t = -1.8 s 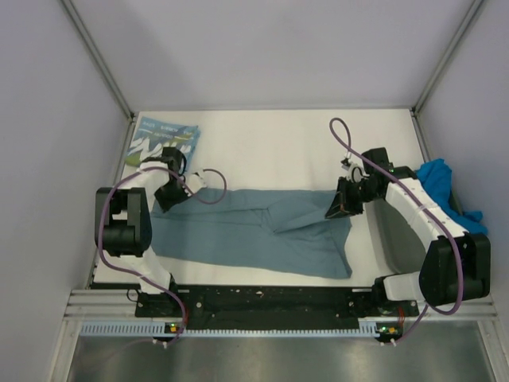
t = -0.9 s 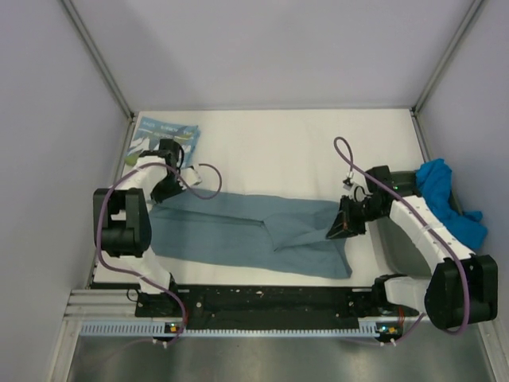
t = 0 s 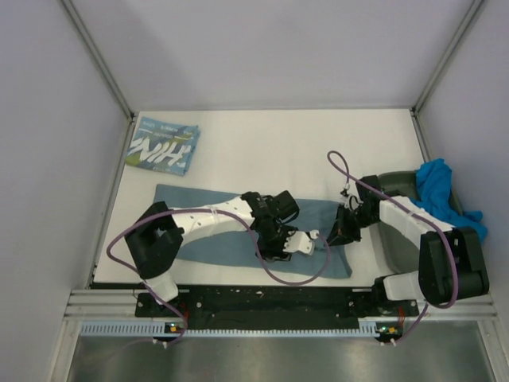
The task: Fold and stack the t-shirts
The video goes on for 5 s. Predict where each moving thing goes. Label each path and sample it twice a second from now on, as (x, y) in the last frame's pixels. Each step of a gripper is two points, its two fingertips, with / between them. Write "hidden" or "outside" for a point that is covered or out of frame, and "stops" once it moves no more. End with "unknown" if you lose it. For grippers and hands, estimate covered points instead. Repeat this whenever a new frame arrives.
grey-blue t-shirt: (252, 232) (249, 232) (250, 233) (250, 233) (251, 233) (251, 233) (254, 223) (253, 214) (252, 210) (260, 205) (271, 203)
robot's left gripper: (276, 249)/(271, 262) (279, 252)/(278, 256) (274, 251)/(274, 251) (264, 247)/(264, 247) (258, 253)/(253, 264) (260, 220)/(260, 229) (182, 197)/(188, 204) (182, 217)/(189, 226) (154, 193)/(165, 201) (159, 216)/(163, 220) (207, 254)/(207, 264)
robot's right gripper: (326, 245)/(326, 245) (326, 245)/(326, 245) (326, 245)/(326, 245) (322, 257)/(322, 257) (322, 252)/(325, 254) (332, 219)/(340, 223) (336, 202)/(336, 202) (326, 142)/(333, 144) (349, 192)/(360, 194) (347, 185)/(348, 185) (333, 134)/(345, 135)

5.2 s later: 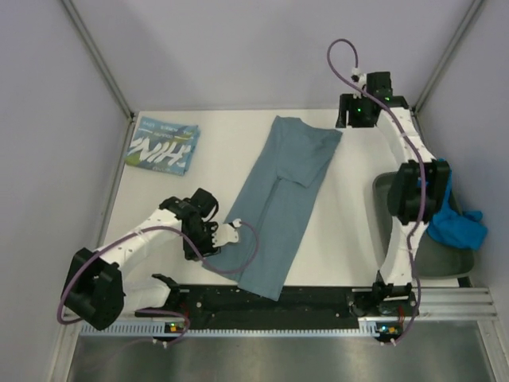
grey-blue t-shirt: (275, 205) (275, 205) (275, 205) (280, 195) (285, 183) (287, 177) (288, 174) (288, 174) (288, 174) (288, 181) (286, 194)
robot's left gripper: (198, 249)/(198, 261) (213, 250)/(207, 268) (214, 254)/(208, 268) (212, 260)/(212, 260) (241, 198)/(241, 198) (251, 173)/(251, 173) (251, 170)/(252, 174) (244, 130)/(249, 139) (242, 197)/(240, 212) (240, 208)/(239, 208) (223, 227)/(223, 227)
robot's right gripper: (335, 126)/(351, 126) (293, 254)/(292, 233) (286, 300)/(274, 281) (273, 289)/(272, 288) (298, 218)/(298, 217) (309, 187)/(309, 186) (310, 182)/(312, 179) (318, 162)/(324, 151) (301, 240)/(300, 224) (299, 230)/(299, 230) (295, 254)/(295, 254)

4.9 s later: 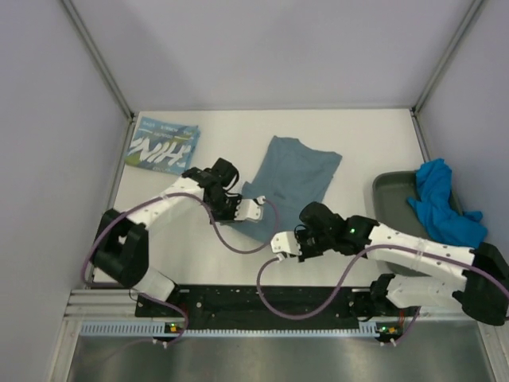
grey-blue t-shirt: (287, 192) (281, 201) (285, 198) (289, 192) (289, 190) (289, 189) (282, 189) (277, 188) (277, 188) (277, 189) (277, 193)
robot's left gripper: (228, 223)/(228, 223) (234, 195)/(234, 195) (259, 163)/(259, 163) (267, 155)/(268, 156) (256, 126)/(264, 138) (262, 174)/(262, 175) (250, 191)/(252, 192) (232, 194)/(237, 199) (231, 204)/(240, 210) (239, 217)/(239, 217) (219, 186)/(229, 193)
robot's right gripper: (296, 248)/(296, 248) (312, 223)/(312, 223) (326, 191)/(326, 191) (329, 184)/(329, 184) (331, 156)/(335, 155) (309, 177)/(311, 176) (313, 180)/(315, 180) (318, 170)/(325, 170) (305, 220)/(313, 221) (311, 217)/(311, 217) (322, 195)/(332, 195)

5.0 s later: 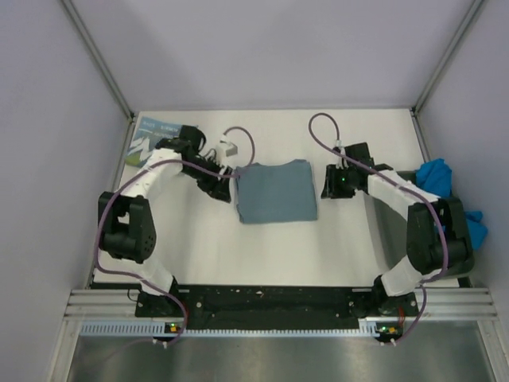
grey-blue t-shirt: (277, 193) (276, 193) (275, 193) (272, 194) (271, 194) (271, 194) (272, 195) (237, 178) (200, 165) (179, 145) (176, 140)
robot's left gripper: (223, 194)/(231, 202) (231, 170)/(244, 173) (239, 173)/(241, 174) (239, 171)/(239, 171) (220, 151)/(236, 154) (221, 195)/(240, 193) (249, 198)/(249, 198) (221, 171)/(221, 171) (175, 154)/(175, 154) (158, 126)/(158, 126) (150, 119)/(150, 119)
robot's right gripper: (322, 197)/(330, 197) (258, 214)/(266, 204) (245, 222)/(249, 214) (242, 221)/(243, 219) (237, 222)/(244, 207) (303, 201)/(318, 195) (311, 197)/(327, 192) (315, 196)/(331, 191) (317, 196)/(333, 191) (320, 198)/(337, 193) (323, 197)/(340, 192)

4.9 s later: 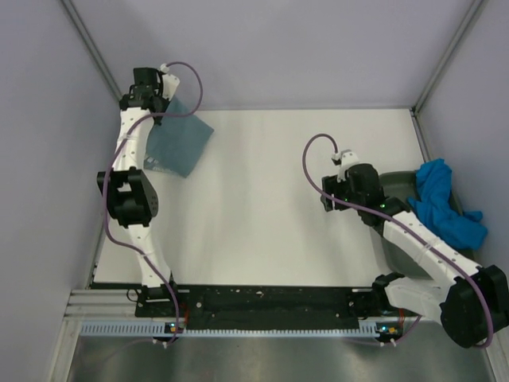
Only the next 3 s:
robot's left gripper: (151, 119)/(151, 119) (139, 124)/(142, 126) (107, 133)/(133, 142) (169, 179)/(191, 190) (183, 198)/(205, 206) (183, 194)/(206, 201) (183, 194)/(206, 201)
robot's right gripper: (323, 197)/(340, 193) (324, 199)/(341, 193) (325, 198)/(342, 192) (327, 199)/(345, 194) (336, 201)/(357, 198) stops

